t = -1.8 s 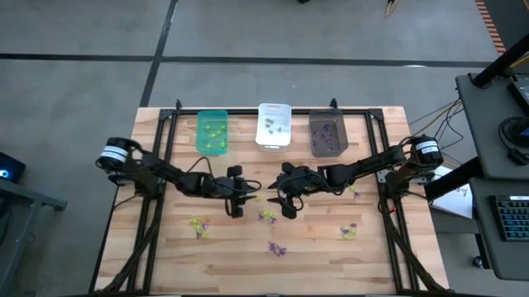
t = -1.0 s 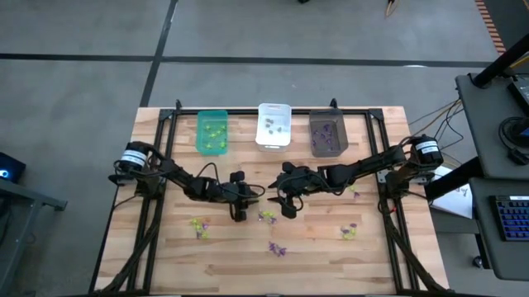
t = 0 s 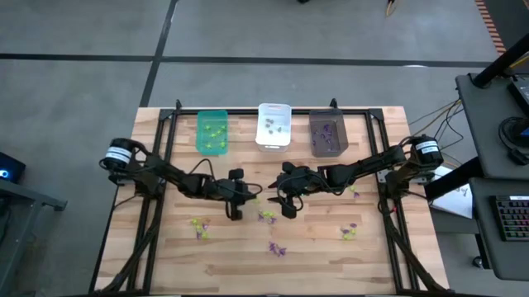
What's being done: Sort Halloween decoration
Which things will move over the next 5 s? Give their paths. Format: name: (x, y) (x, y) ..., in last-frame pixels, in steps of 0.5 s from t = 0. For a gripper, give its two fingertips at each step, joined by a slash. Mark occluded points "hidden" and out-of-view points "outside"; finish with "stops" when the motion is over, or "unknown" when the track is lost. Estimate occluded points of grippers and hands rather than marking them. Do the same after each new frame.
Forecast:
green toy spider: (257, 200) (257, 200) (257, 200) (257, 200) (257, 200) (257, 200) hidden hidden hidden (216, 141) (216, 142)
robot's left gripper: (256, 197)/(256, 197) (254, 198)/(254, 198) (254, 200)/(254, 200) (254, 201)/(254, 201) (255, 201)/(255, 201) (255, 201)/(255, 201) (243, 195)/(243, 195) (224, 163)/(224, 163) (208, 149)/(208, 149) (210, 153)/(210, 153) (215, 188)/(215, 189)
robot's right gripper: (268, 199)/(268, 188) (267, 202)/(267, 193) (264, 201)/(264, 197) (262, 202)/(262, 198) (260, 202)/(261, 194) (258, 201)/(258, 200) (254, 188)/(254, 188) (234, 137)/(234, 137) (215, 131)/(215, 129) (221, 136)/(223, 130) (284, 163)/(284, 156)

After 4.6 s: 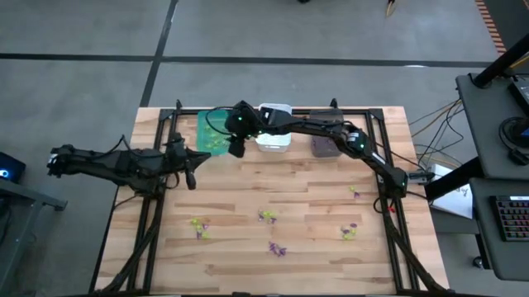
robot's left gripper: (211, 155)/(211, 155) (215, 197)/(215, 198) (210, 216)/(211, 220) (207, 219)/(208, 224) (206, 222)/(207, 227) (204, 222)/(205, 227) (210, 219)/(210, 219) (228, 216)/(228, 216) (228, 250)/(228, 251) (234, 262)/(230, 272) (235, 261)/(232, 271)
robot's right gripper: (228, 139)/(230, 133) (292, 169)/(293, 162) (311, 189)/(311, 182) (315, 193)/(315, 186) (314, 193)/(315, 186) (311, 193)/(311, 186) (310, 192)/(310, 186) (293, 196)/(293, 190) (296, 201)/(296, 195) (297, 206)/(297, 200) (299, 216)/(298, 209)

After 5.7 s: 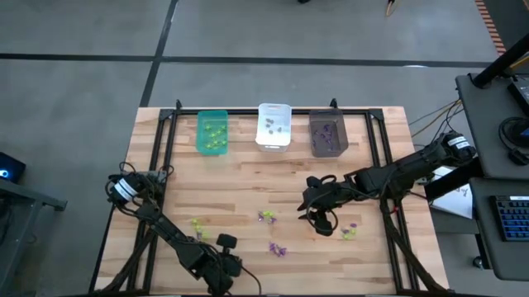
purple toy spider: hidden hidden hidden hidden hidden (263, 206) (267, 199) (267, 196) (267, 191) (267, 188) hidden
robot's left gripper: (234, 264)/(234, 265) (232, 254)/(232, 254) (235, 245)/(235, 245) (254, 223)/(254, 223) (262, 209)/(262, 209) (263, 206)/(263, 206) (265, 197)/(265, 197) (265, 197)/(265, 197) (265, 195)/(265, 195) (264, 189)/(265, 196) (264, 186)/(266, 194)
robot's right gripper: (299, 218)/(298, 212) (299, 218)/(298, 212) (299, 218)/(298, 212) (291, 218)/(289, 211) (282, 212)/(280, 204) (265, 204)/(264, 196) (264, 200)/(263, 192) (264, 199)/(263, 193) (264, 195)/(263, 194) (266, 180)/(266, 178) (304, 126)/(305, 126)

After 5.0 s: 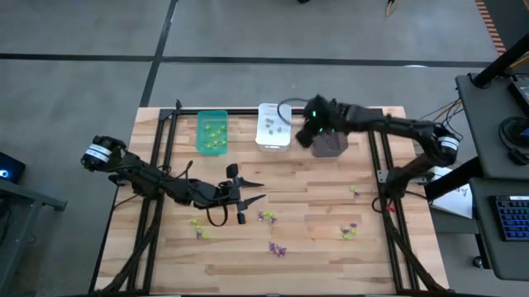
robot's left gripper: (264, 186)/(266, 194) (264, 183)/(266, 191) (264, 182)/(265, 191) (260, 186)/(261, 194) (254, 206)/(253, 214) (259, 207)/(258, 217) (262, 203)/(261, 214) (261, 204)/(260, 213) stops
robot's right gripper: (304, 126)/(305, 126) (327, 126)/(328, 126) (325, 129)/(329, 126) (322, 123)/(328, 120) (312, 139)/(316, 134) (299, 175)/(300, 169) stops

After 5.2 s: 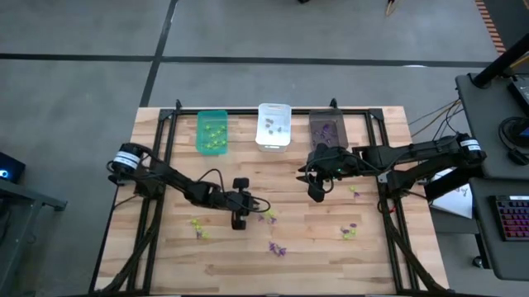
small gray decoration: (259, 206) (260, 183) hidden hidden hidden hidden hidden hidden hidden (264, 135) (264, 135)
robot's left gripper: (259, 204)/(259, 207) (263, 182)/(263, 184) (270, 139)/(270, 141) (272, 125)/(273, 126) (270, 127)/(271, 128) (266, 129)/(267, 131) (266, 128)/(268, 133) (270, 124)/(271, 130) (271, 142)/(272, 147) (257, 149)/(257, 155) (258, 149)/(258, 155)
robot's right gripper: (297, 178)/(298, 172) (297, 178)/(299, 172) (301, 179)/(303, 174) (312, 191)/(315, 186) (317, 200)/(320, 195) (317, 200)/(320, 194) (318, 200)/(321, 194) (337, 189)/(341, 185) (345, 188)/(350, 183) (349, 194)/(352, 189) (348, 193)/(350, 190)

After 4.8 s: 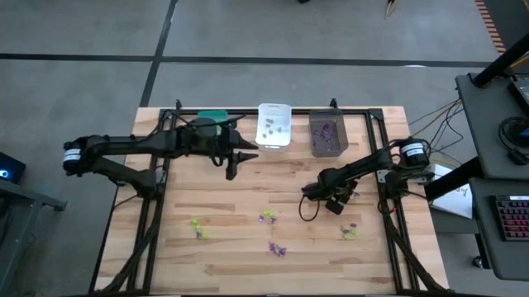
robot's left gripper: (257, 149)/(258, 155) (258, 149)/(258, 155) (258, 149)/(258, 155) (259, 158)/(259, 164) (259, 159)/(259, 165) (259, 159)/(259, 165) (259, 164)/(259, 170) stops
robot's right gripper: (349, 194)/(351, 189) (348, 192)/(349, 190) (348, 188)/(348, 188) (347, 185)/(347, 185) (353, 187)/(353, 187) (340, 186)/(340, 186) (324, 188)/(324, 187) (335, 184)/(341, 178) (337, 189)/(343, 183) (334, 190)/(339, 183) (334, 187)/(335, 185)

